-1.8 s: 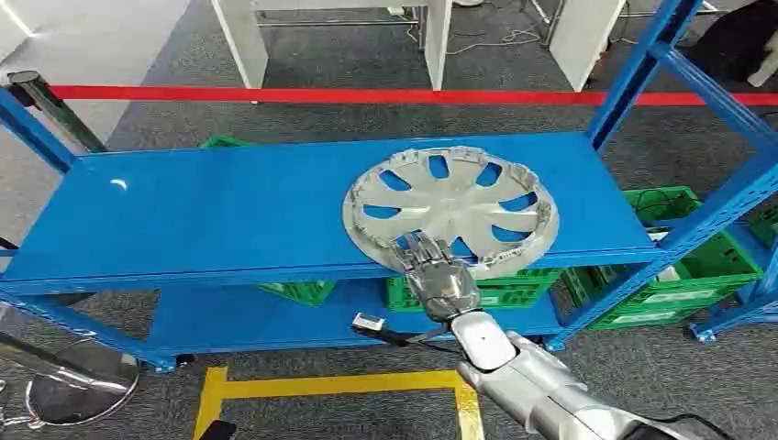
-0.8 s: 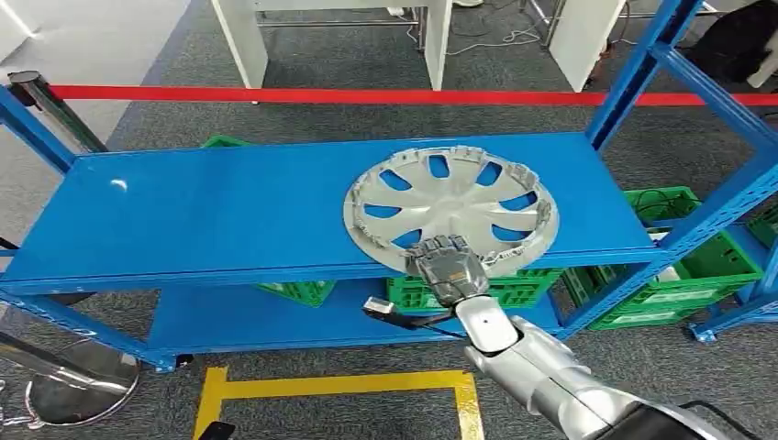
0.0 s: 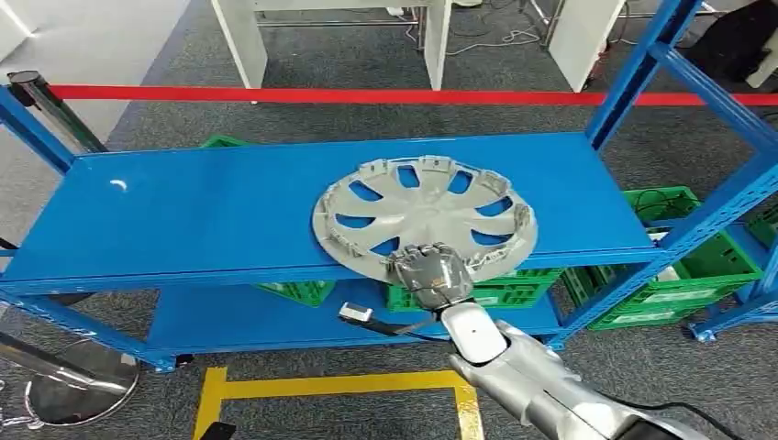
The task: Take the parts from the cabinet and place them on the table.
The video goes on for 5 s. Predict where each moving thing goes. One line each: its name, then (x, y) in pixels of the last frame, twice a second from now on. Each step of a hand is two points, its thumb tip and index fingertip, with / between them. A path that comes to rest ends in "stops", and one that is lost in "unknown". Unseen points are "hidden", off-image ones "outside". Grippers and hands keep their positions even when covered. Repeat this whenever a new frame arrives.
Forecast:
gray plastic hubcap: (424, 221) (384, 184) (353, 203) (321, 223) (289, 243) (289, 244) (290, 242) (311, 232) (336, 221) (355, 209) (376, 195)
right robot hand: (419, 267)/(393, 255) (399, 253)/(363, 242) (378, 275)/(343, 267) (358, 297)/(323, 292) (338, 320)/(303, 317) (338, 320)/(303, 317) (338, 318)/(302, 316) (354, 305)/(319, 301) (372, 289)/(340, 282) (387, 273)/(355, 265) (405, 256)/(372, 247)

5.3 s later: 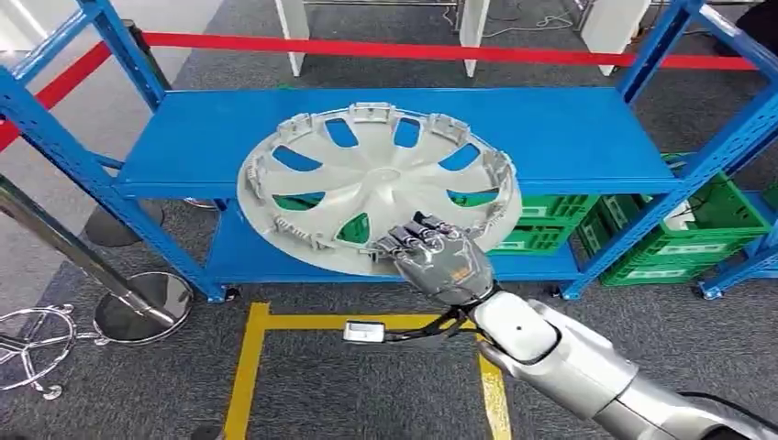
gray plastic hubcap: (379, 191) (392, 190) (394, 192) (395, 185) (400, 181) (401, 181) (403, 181) (405, 180) (406, 177) (407, 176) (419, 176)
right robot hand: (407, 253)/(374, 244) (420, 252)/(388, 242) (420, 254)/(388, 244) (420, 249)/(388, 240) (423, 245)/(390, 237) (424, 245)/(391, 236) (424, 244)/(391, 235) (426, 243)/(392, 233) (428, 241)/(394, 231) (429, 240)/(395, 230) (439, 241)/(407, 230)

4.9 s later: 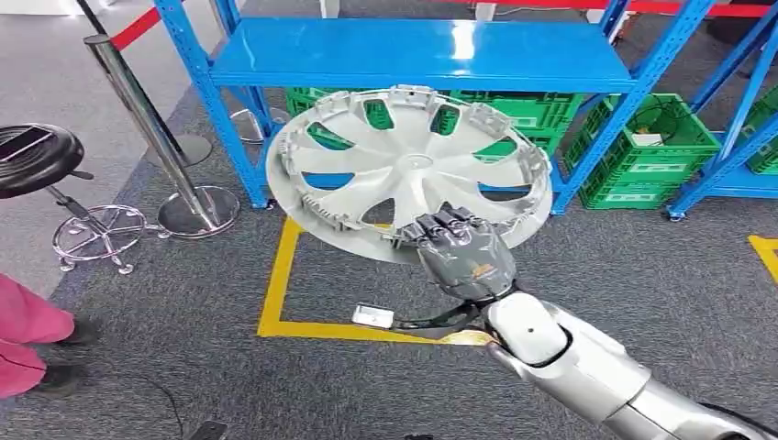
gray plastic hubcap: (410, 175) (450, 181) (459, 189) (464, 193) (467, 192) (469, 190) (469, 190) (475, 191) (497, 194) (518, 197) (534, 204)
right robot hand: (432, 239)/(399, 228) (466, 247)/(435, 236) (481, 256)/(449, 244) (484, 257)/(453, 246) (487, 257)/(455, 246) (489, 255)/(457, 244) (491, 255)/(459, 244) (496, 256)/(464, 244) (517, 261)/(486, 248) (539, 266)/(507, 252) (560, 278)/(527, 264)

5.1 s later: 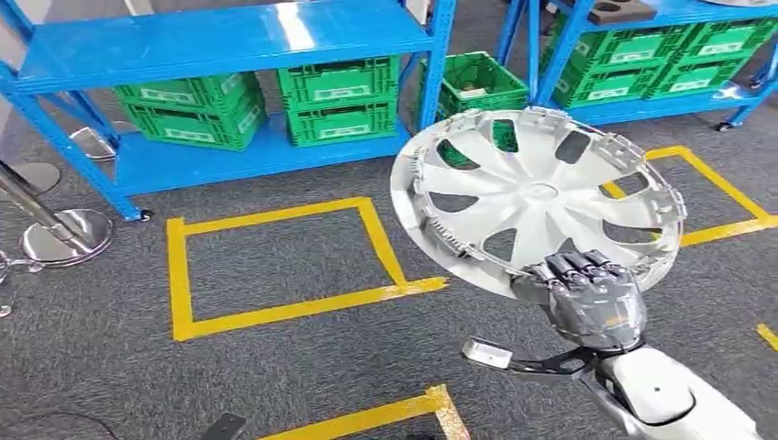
gray plastic hubcap: (537, 205) (559, 208) (576, 218) (587, 220) (598, 222) (603, 222) (607, 224) (610, 227) (619, 234) stops
right robot hand: (564, 281)/(531, 266) (582, 288)/(548, 273) (602, 308)/(565, 293) (613, 312)/(576, 297) (624, 317)/(587, 301) (625, 316)/(589, 300) (628, 317)/(591, 300) (631, 320)/(592, 303) (639, 325)/(599, 308) stops

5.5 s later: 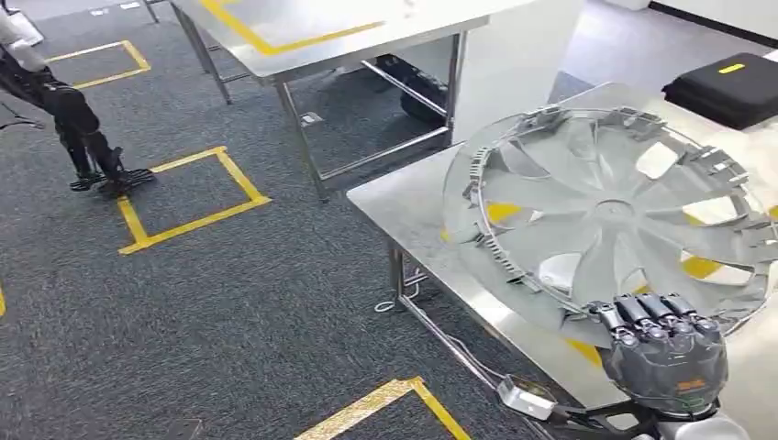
gray plastic hubcap: (613, 230) (615, 230) (616, 230) (614, 227) (612, 224) (604, 226) (595, 230) (596, 233) (635, 225) (586, 232) (580, 210)
right robot hand: (633, 323)/(596, 306) (635, 323)/(597, 306) (637, 322)/(599, 305) (635, 319)/(597, 303) (633, 316)/(595, 300) (625, 317)/(588, 302) (615, 321)/(579, 305) (617, 321)/(581, 305) (627, 277)/(601, 255) (587, 284)/(559, 268) (573, 256)/(546, 244)

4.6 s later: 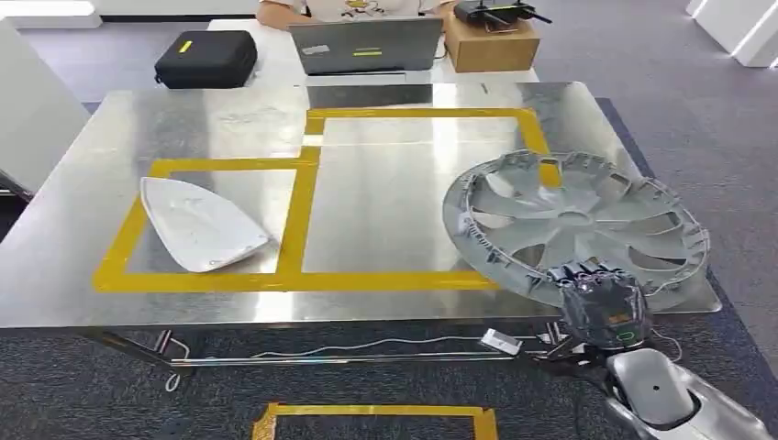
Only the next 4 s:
gray plastic hubcap: (576, 233) (581, 204) (554, 192) (519, 191) (494, 190) (481, 196) (471, 199) (458, 193) (447, 190)
right robot hand: (579, 286)/(551, 271) (571, 249)/(545, 237) (551, 237)/(524, 224) (523, 234)/(496, 224) (505, 231)/(478, 221) (499, 231)/(468, 208) (492, 231)/(460, 198) (470, 224)/(440, 189) (447, 216)/(413, 177)

